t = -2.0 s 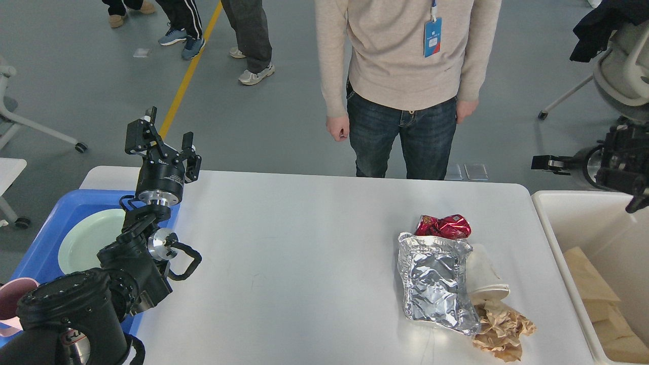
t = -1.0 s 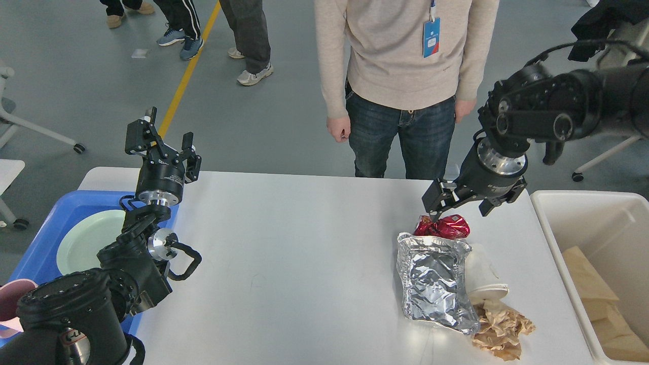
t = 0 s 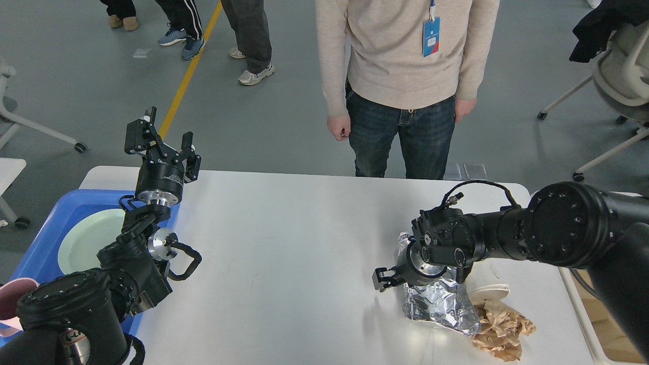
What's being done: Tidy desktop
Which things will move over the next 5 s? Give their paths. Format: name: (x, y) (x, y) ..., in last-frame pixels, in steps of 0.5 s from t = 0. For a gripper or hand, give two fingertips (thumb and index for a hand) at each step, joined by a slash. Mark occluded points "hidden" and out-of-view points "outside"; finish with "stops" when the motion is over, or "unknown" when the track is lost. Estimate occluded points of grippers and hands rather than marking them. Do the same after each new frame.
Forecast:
silver foil bag: (436, 282) (422, 276) (452, 230) (510, 155) (573, 186) (617, 282) (621, 313) stops
robot's right gripper: (393, 286)/(395, 285) (392, 286)/(392, 286) (415, 248)/(415, 248) (465, 148)/(465, 148) (559, 167)/(559, 167) (603, 223)/(648, 244) (593, 199)/(637, 218) (512, 143)/(561, 149) (486, 130)/(541, 131) (491, 236)/(536, 240) (468, 260)/(509, 261)

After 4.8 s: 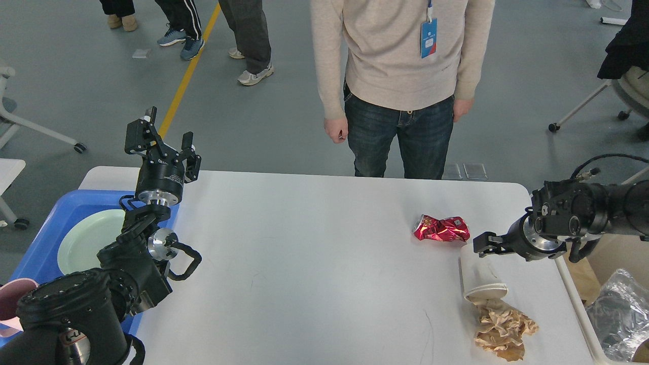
white paper cup: (483, 273) (483, 273) (486, 272) (509, 234) (565, 180) (620, 194) (633, 284) (614, 328) stops
human hand on the left: (346, 137)/(340, 143) (346, 136)/(340, 142) (346, 136)/(340, 142) (346, 137)/(340, 143) (347, 138)/(341, 144) (347, 139)/(341, 145) (349, 139)/(343, 145) (357, 140)/(351, 147) (382, 137)/(376, 143) (422, 133)/(416, 139) (447, 130)/(440, 135)
human hand on the right: (454, 118)/(456, 123) (454, 118)/(456, 123) (455, 118)/(457, 123) (455, 118)/(457, 123) (456, 118)/(458, 123) (456, 118)/(458, 123) (457, 116)/(459, 121) (463, 113)/(465, 118) (487, 112)/(489, 117) (520, 116)/(524, 121) (538, 122)/(542, 129)
robot's right gripper: (480, 255)/(523, 258) (465, 270)/(501, 270) (478, 262)/(478, 262) (495, 227)/(495, 227) (553, 122)/(553, 122) (638, 173)/(638, 173) outside (623, 245)/outside (530, 173)/(577, 178) (481, 170)/(533, 169) (486, 274)/(533, 275)

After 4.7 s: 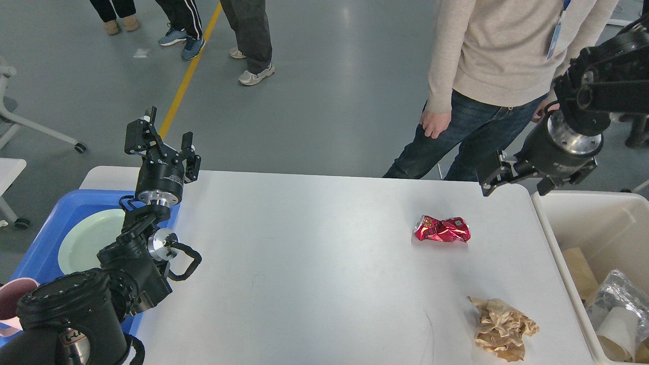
crumpled brown paper: (503, 328) (503, 328) (503, 331) (501, 328) (504, 266) (518, 188) (600, 190) (627, 265) (607, 308) (601, 312) (599, 312)
human hand on the left: (440, 133)/(434, 138) (451, 128)/(444, 133) stops
human hand on the right: (534, 118)/(538, 123) (540, 126)/(545, 133) stops
robot's right gripper: (485, 194)/(536, 193) (486, 295)/(532, 297) (480, 320)/(525, 324) (491, 326)/(495, 326) (483, 299)/(483, 299) (512, 163)/(512, 163) (603, 182)/(603, 182) (636, 241)/outside (617, 270)/outside (584, 205)/(629, 223) (532, 147)/(584, 153)

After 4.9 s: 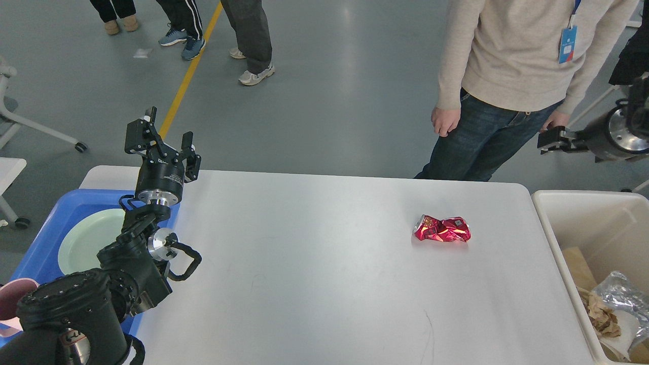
crushed red can: (442, 228) (442, 228) (442, 228) (442, 228) (442, 228) (442, 228) (440, 228) (435, 229) (440, 217) (484, 162) (566, 113)
robot's right gripper: (541, 148)/(591, 154) (494, 179)/(548, 179) (456, 203)/(486, 232) (451, 195)/(464, 230) (445, 205)/(455, 240) (445, 206)/(452, 239) (442, 220)/(447, 234) (440, 226)/(442, 230) (442, 216)/(444, 220) (494, 151)/(496, 156) (561, 76)/(563, 82)

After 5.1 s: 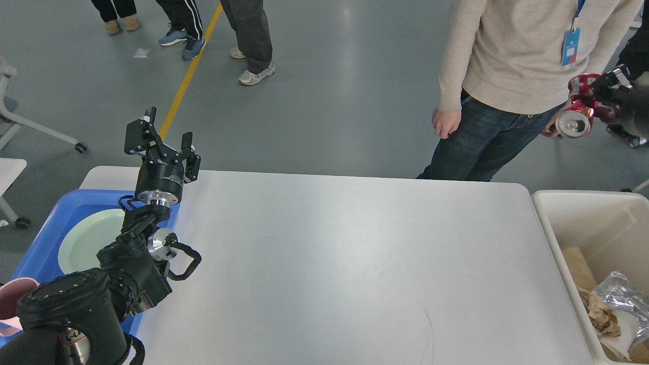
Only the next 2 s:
crushed red can: (579, 105) hidden (620, 314) (630, 314) (630, 314)
human hand on the left: (451, 133)/(444, 139) (448, 133)/(441, 139) (449, 132)/(442, 138) (447, 129)/(440, 135) (436, 120)/(429, 125)
robot's right gripper: (581, 90)/(583, 96) outside outside (629, 148)/(622, 189) (550, 75)/(524, 110)

